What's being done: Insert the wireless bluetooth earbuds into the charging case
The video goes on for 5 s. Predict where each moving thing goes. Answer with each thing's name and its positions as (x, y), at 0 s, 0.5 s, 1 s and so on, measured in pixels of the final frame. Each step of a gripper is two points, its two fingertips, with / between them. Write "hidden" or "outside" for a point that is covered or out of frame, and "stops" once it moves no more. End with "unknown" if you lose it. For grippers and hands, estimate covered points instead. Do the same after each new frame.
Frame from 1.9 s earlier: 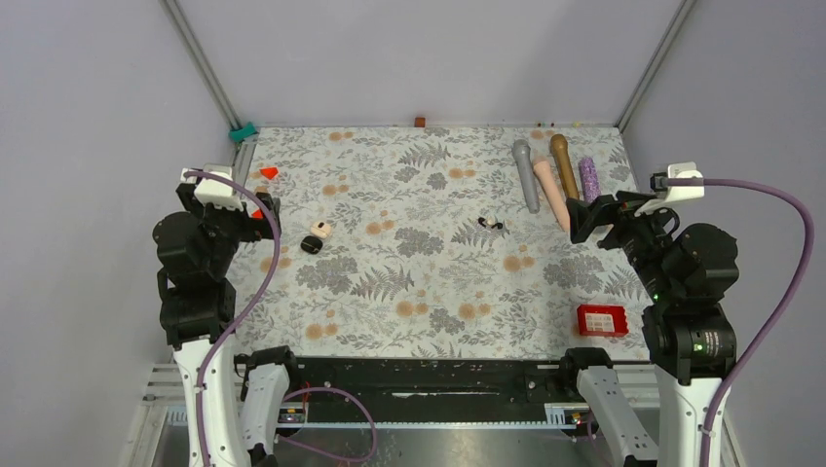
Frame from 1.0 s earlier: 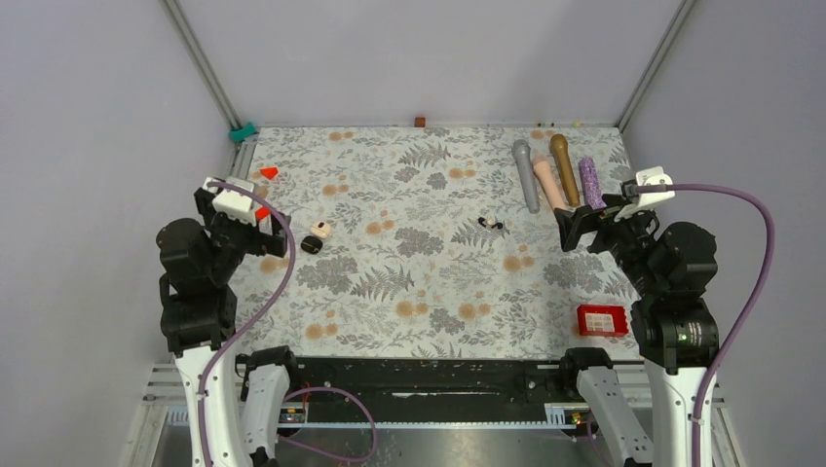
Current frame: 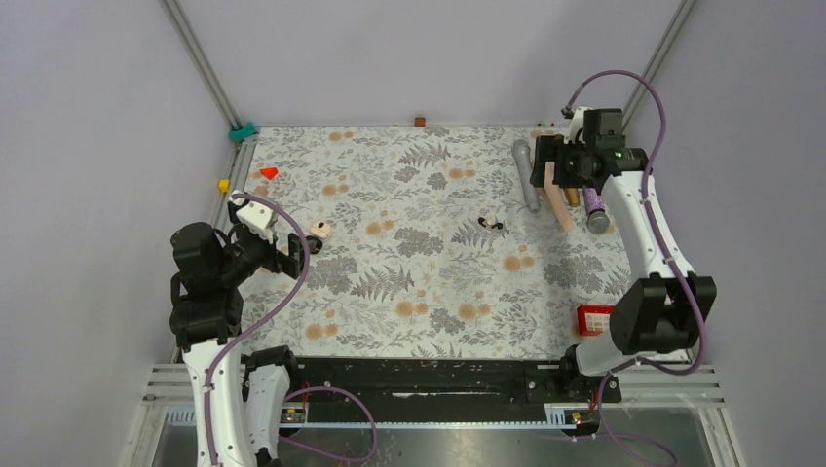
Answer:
robot's left gripper: (278, 218)/(314, 240) (274, 217)/(311, 235) (290, 220)/(322, 232) (295, 218)/(325, 232) (297, 237)/(325, 251) (304, 245)/(319, 253) (345, 236)/(356, 253) (407, 252)/(409, 275) (412, 252)/(415, 275) (412, 252)/(415, 275) (414, 258)/(415, 281)
robot's right gripper: (532, 180)/(568, 180) (538, 187)/(572, 182) (533, 189)/(567, 182) (529, 191)/(563, 183) (529, 191)/(563, 183) (529, 190)/(563, 182) (484, 201)/(507, 191) (431, 221)/(439, 224) (425, 245)/(435, 246) (413, 260)/(421, 260) (410, 261)/(415, 263)

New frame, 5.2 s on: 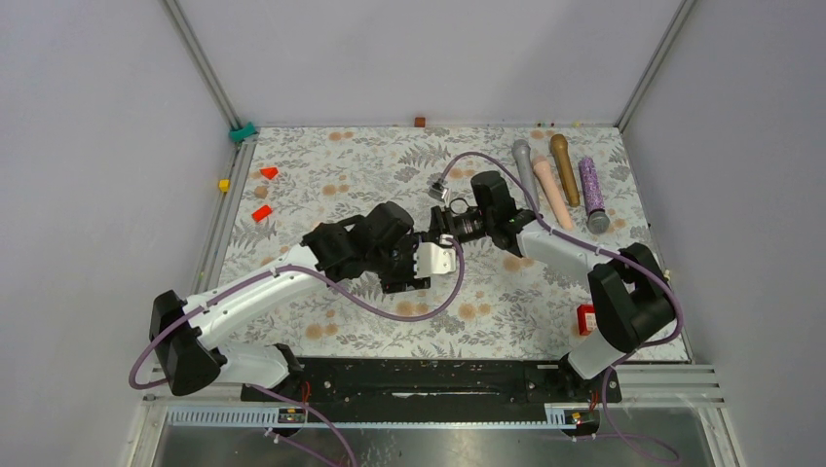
black charging case: hidden hidden hidden (461, 196) (456, 197) (449, 196) (446, 199) (442, 205) (441, 207) (436, 223) (427, 263)
robot's left gripper: (413, 261)/(414, 285) (413, 257)/(413, 287) (377, 219)/(391, 261) (424, 195)/(436, 224) (440, 212)/(440, 229) (446, 218)/(446, 232) (446, 219)/(447, 232) (446, 222)/(446, 228) (444, 219)/(445, 225) (441, 220)/(442, 224) (422, 263)/(421, 272)
robot's right gripper: (412, 263)/(415, 265) (413, 265)/(416, 266) (432, 234)/(434, 232) (466, 195)/(471, 187) (459, 194)/(462, 191) (457, 188)/(459, 185) (449, 197)/(451, 194) (446, 202)/(447, 199) (445, 206)/(447, 203) (442, 215)/(447, 205) (457, 248)/(462, 216)

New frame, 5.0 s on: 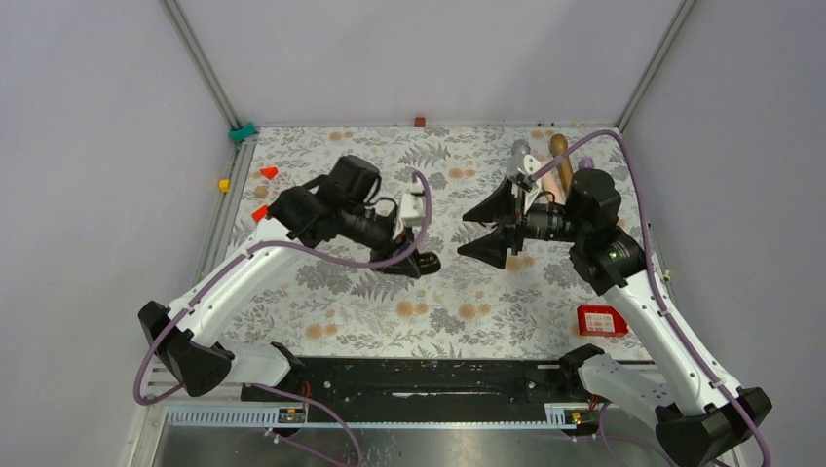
black charging case: (427, 263) (425, 286) hidden hidden hidden (426, 271) (438, 217) (445, 207) (433, 217) (425, 219) (422, 218)
robot's left gripper: (422, 264)/(421, 273) (417, 285)/(416, 295) (419, 287)/(418, 296) (420, 287)/(419, 295) (419, 287)/(419, 295) (410, 251)/(413, 288) (410, 210)/(419, 246) (423, 217)/(422, 238) (425, 222)/(421, 244) (428, 224)/(425, 241) (429, 228)/(427, 241)
robot's right gripper: (457, 248)/(462, 217) (439, 281)/(440, 255) (433, 291)/(432, 266) (430, 291)/(429, 269) (427, 287)/(426, 277) (431, 274)/(431, 265) (447, 203)/(448, 194) (456, 207)/(457, 201) (440, 217)/(441, 211) (432, 218)/(433, 213) (429, 218)/(430, 212)

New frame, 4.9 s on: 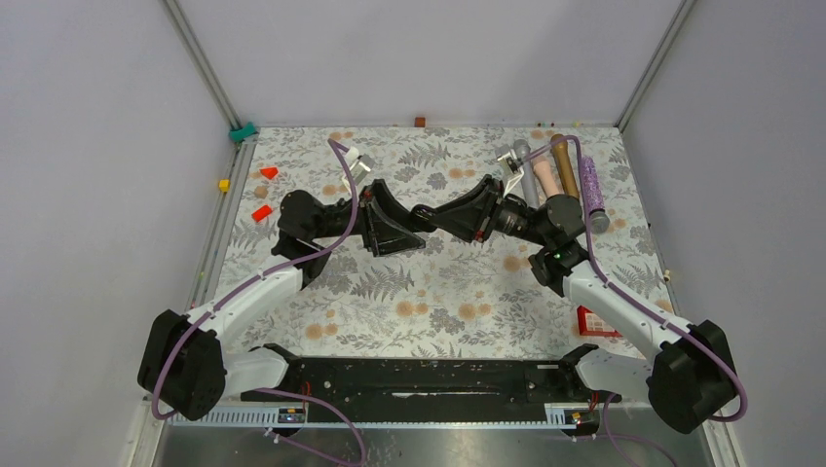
black charging case: (422, 218) (419, 219) (418, 221) (418, 222) (418, 224) (419, 227) (414, 247) (408, 270) (407, 267) (405, 263) (398, 254)
robot's left gripper: (429, 228)/(426, 241) (430, 228)/(428, 240) (430, 230)/(429, 239) (430, 232)/(430, 238) (430, 232)/(430, 240) (430, 233)/(430, 239) (413, 254)/(413, 263) (411, 277)/(410, 286) (413, 273)/(412, 282) (411, 274)/(411, 283) (403, 268)/(403, 277)
robot's right gripper: (429, 217)/(430, 212) (426, 220)/(427, 214) (425, 220)/(426, 214) (425, 222)/(425, 216) (424, 225)/(425, 219) (423, 228)/(424, 217) (435, 236)/(439, 210) (421, 265)/(424, 237) (414, 277)/(416, 249) (421, 255)/(429, 228) (444, 233)/(457, 198)

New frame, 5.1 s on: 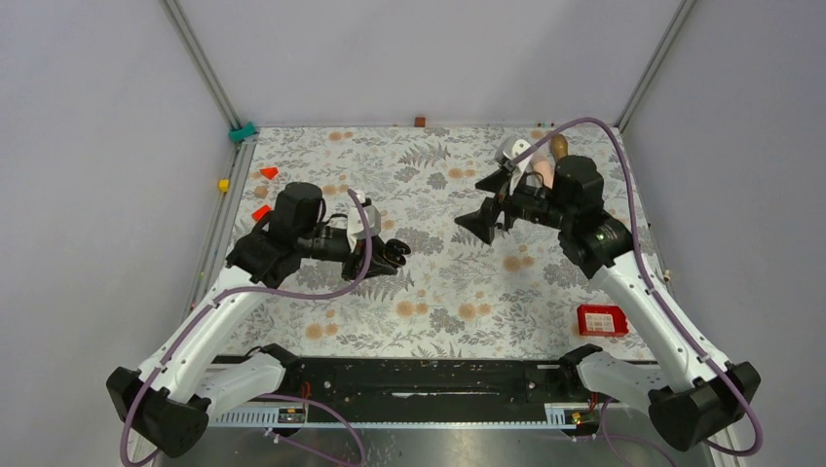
black charging case: (396, 252) (390, 254) (384, 257) (379, 259) (378, 257) stops
robot's left gripper: (398, 260)/(398, 270) (386, 270)/(386, 280) (382, 265)/(383, 275) (382, 269)/(383, 279) (384, 264)/(385, 274) stops
robot's right gripper: (456, 218)/(475, 185) (491, 231)/(515, 210) (499, 238)/(519, 219) (506, 234)/(526, 213) (504, 218)/(518, 203) (511, 235)/(518, 213) (513, 234)/(512, 209) (510, 229)/(505, 209) (496, 230)/(491, 217) (496, 227)/(494, 221) (500, 232)/(499, 226)

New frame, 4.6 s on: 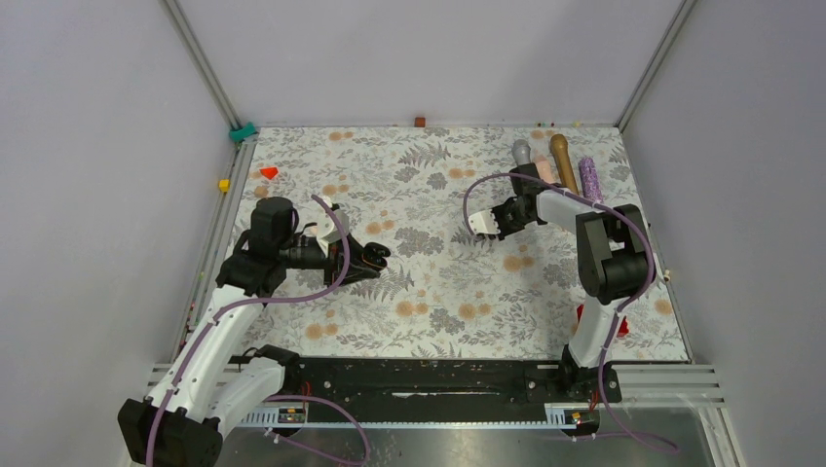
black charging case: (376, 254) (377, 252) (377, 252) (377, 251) (376, 250) (376, 250) (375, 250) (374, 250) (374, 249) (378, 242) (389, 226)
robot's left gripper: (380, 263)/(381, 272) (381, 261)/(382, 270) (382, 260)/(382, 269) (381, 259)/(382, 268) (381, 259)/(382, 268) (380, 258)/(381, 267) (380, 258)/(381, 267) (379, 258)/(380, 267) (380, 258)/(381, 266) (380, 254)/(381, 263) (386, 225)/(389, 232)
robot's right gripper: (497, 228)/(495, 223) (502, 228)/(501, 222) (471, 266)/(473, 261) (452, 272)/(455, 266) (453, 272)/(459, 254) (451, 272)/(461, 260) (452, 273)/(464, 266) (447, 269)/(458, 265) (449, 267)/(457, 265) (452, 259)/(457, 258) (461, 213)/(466, 208)

